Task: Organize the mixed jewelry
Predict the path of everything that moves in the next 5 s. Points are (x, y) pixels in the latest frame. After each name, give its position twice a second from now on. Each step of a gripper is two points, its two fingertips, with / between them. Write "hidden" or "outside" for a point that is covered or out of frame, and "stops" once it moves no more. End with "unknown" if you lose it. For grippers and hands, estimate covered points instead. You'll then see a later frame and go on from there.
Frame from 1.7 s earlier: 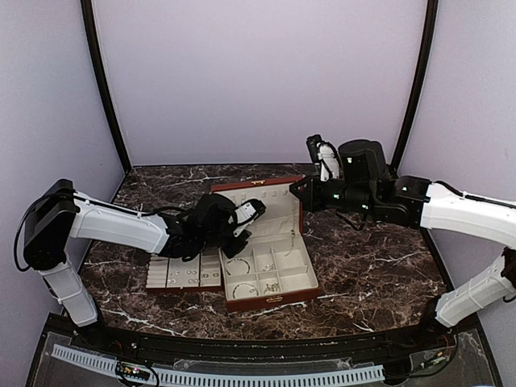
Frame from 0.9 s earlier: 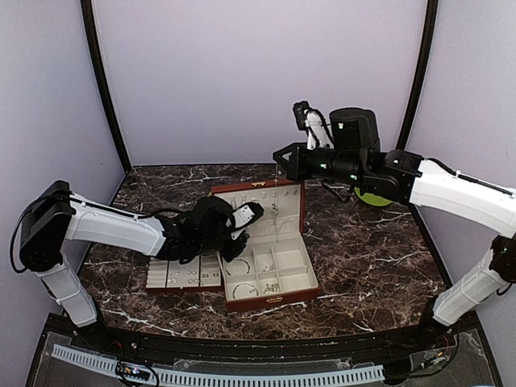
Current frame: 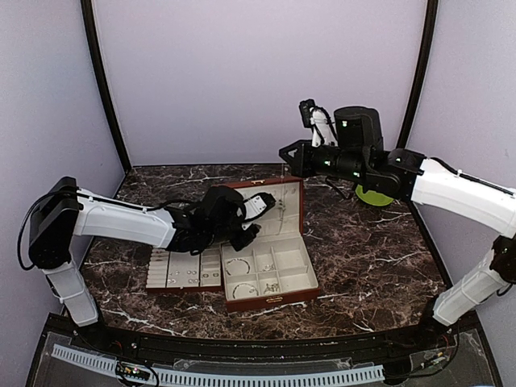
thin chain necklace: (281, 199) (282, 200) (284, 201) (283, 202) (282, 202) (280, 194) (273, 183) (267, 176) (263, 181) (260, 192) (259, 199)
robot's left gripper: (251, 217)/(258, 227) (254, 216)/(262, 228) (255, 213)/(263, 225) (254, 218)/(261, 227) (254, 223)/(259, 230) (256, 232)/(256, 232) (255, 238)/(255, 238) (250, 225)/(256, 232) (244, 223)/(252, 231) (239, 221)/(249, 232) (238, 213)/(250, 226)
robot's right gripper: (281, 153)/(281, 153) (282, 154)/(282, 154) (282, 156)/(282, 156) (281, 158)/(281, 158) (281, 157)/(281, 157) (278, 148)/(278, 148) (269, 134)/(269, 134) (263, 124)/(263, 124) (256, 138)/(256, 138) (256, 154)/(256, 154) (255, 157)/(255, 157)

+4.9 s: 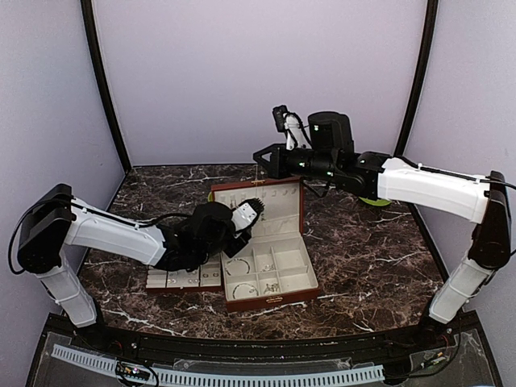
thin chain necklace: (259, 200) (258, 195) (257, 190) (259, 189) (264, 189) (266, 189) (264, 191) (264, 192) (263, 194) (260, 197) (260, 186)
robot's left gripper: (238, 216)/(249, 229) (238, 209)/(250, 223) (236, 222)/(248, 235) (239, 216)/(254, 236) (246, 205)/(262, 234) (256, 211)/(266, 232) (254, 216)/(262, 234) (255, 219)/(261, 233) (257, 224)/(259, 228) (258, 228)/(258, 229) (259, 231)/(259, 232)
robot's right gripper: (255, 157)/(255, 157) (255, 156)/(255, 156) (253, 146)/(253, 146) (255, 145)/(255, 145) (265, 145)/(265, 145) (264, 146)/(264, 146) (263, 147)/(263, 147) (263, 146)/(263, 146) (262, 147)/(262, 147) (258, 156)/(258, 156) (256, 142)/(256, 142)

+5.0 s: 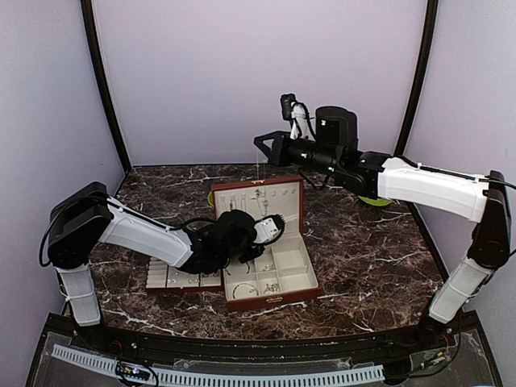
thin chain necklace: (260, 186) (259, 187) (258, 190) (257, 203) (256, 208) (256, 211) (256, 213) (256, 215) stops
robot's left gripper: (259, 231)/(259, 232) (259, 233)/(259, 233) (258, 233)/(259, 233) (258, 232)/(259, 233) (258, 232)/(259, 233) (258, 232)/(259, 233) (258, 232)/(258, 233) (257, 233)/(257, 233) (249, 228)/(254, 236) (228, 199)/(242, 208) (229, 203)/(243, 210)
robot's right gripper: (256, 142)/(256, 142) (253, 137)/(253, 137) (253, 149)/(253, 149) (254, 164)/(254, 164) (254, 180)/(254, 180) (254, 191)/(254, 191) (256, 199)/(256, 199) (255, 199)/(255, 199) (254, 193)/(254, 193) (253, 200)/(253, 200) (247, 195)/(247, 195)

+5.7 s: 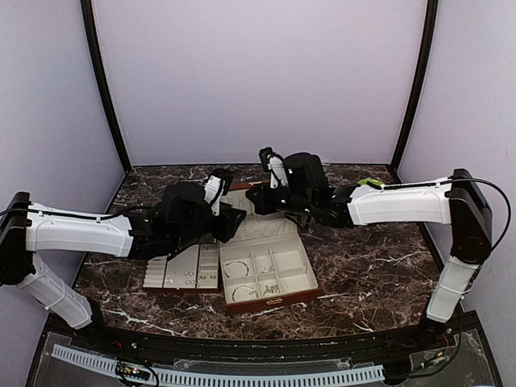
thin chain necklace: (252, 212) (250, 212) (250, 212) (250, 212) (251, 211) (251, 211) (251, 211) (251, 211) (251, 211) (254, 212) (264, 217)
robot's left gripper: (231, 207)/(245, 213) (230, 210)/(244, 216) (230, 212)/(244, 218) (228, 212)/(242, 219) (226, 211)/(240, 217) (219, 213)/(233, 219) (200, 215)/(221, 217) (202, 246)/(226, 243) (211, 264)/(230, 261) (222, 265)/(231, 265) (225, 264)/(232, 265)
robot's right gripper: (247, 194)/(247, 194) (245, 195)/(245, 195) (241, 195)/(247, 195) (241, 195)/(248, 194) (241, 196)/(251, 196) (240, 197)/(251, 196) (238, 187)/(258, 184) (252, 181)/(275, 165) (250, 196)/(266, 174) (251, 203)/(265, 179) (255, 208)/(268, 182)

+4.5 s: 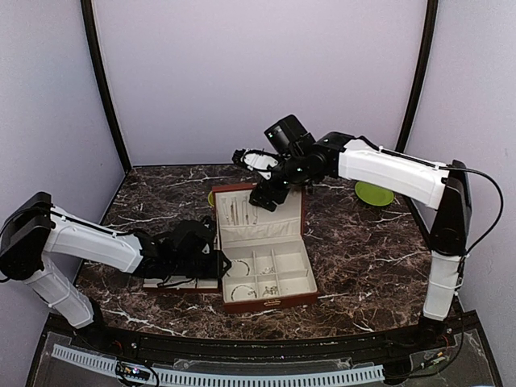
thin chain necklace: (254, 212) (264, 217) (266, 218) (267, 219) (268, 219) (269, 220) (275, 222) (286, 221) (293, 217) (296, 215) hidden
brown jewelry box with cream lining: (264, 248) (268, 253) (267, 255) (267, 256) (267, 257) (266, 258) (270, 260) (282, 260) (290, 256) stops
robot's left gripper: (222, 265)/(231, 265) (225, 264)/(232, 265) (225, 264)/(231, 265) (224, 264)/(231, 265) (223, 263)/(229, 264) (223, 262)/(229, 263) (227, 263)/(230, 263) (238, 264)/(241, 264) (248, 259)/(252, 259) (241, 249)/(260, 249) (183, 233)/(206, 230)
robot's right gripper: (251, 203)/(265, 179) (255, 208)/(268, 182) (263, 209)/(274, 188) (267, 205)/(273, 192) (270, 205)/(275, 196) (271, 205)/(276, 196) (274, 209)/(288, 189) (295, 183)/(317, 166) (315, 185)/(341, 174) (316, 184)/(341, 178) (285, 209)/(308, 210)

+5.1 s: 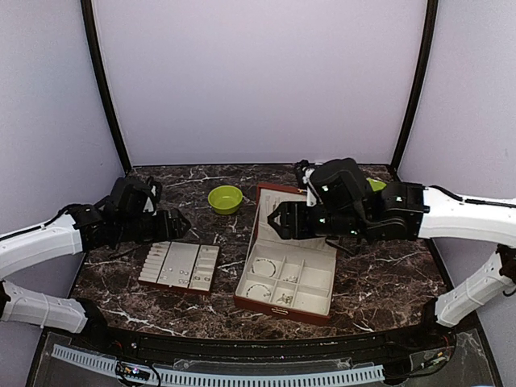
cream ring and earring tray: (179, 267) (179, 267) (179, 267) (182, 266) (186, 264) stops
robot's left gripper: (167, 231)/(190, 226) (138, 253)/(162, 243) (140, 261)/(163, 251) (140, 265)/(164, 255) (149, 269)/(169, 260) (150, 276)/(171, 262) (143, 252)/(166, 240) (141, 236)/(167, 231) (139, 233)/(165, 230) stops
robot's right gripper: (268, 220)/(293, 219) (208, 244)/(234, 243) (195, 266)/(219, 263) (203, 268)/(226, 266) (204, 257)/(223, 255) (203, 249)/(223, 245) (216, 243)/(230, 239) (219, 247)/(229, 244) (222, 255)/(229, 252) (222, 254)/(227, 253) (222, 253)/(224, 253)

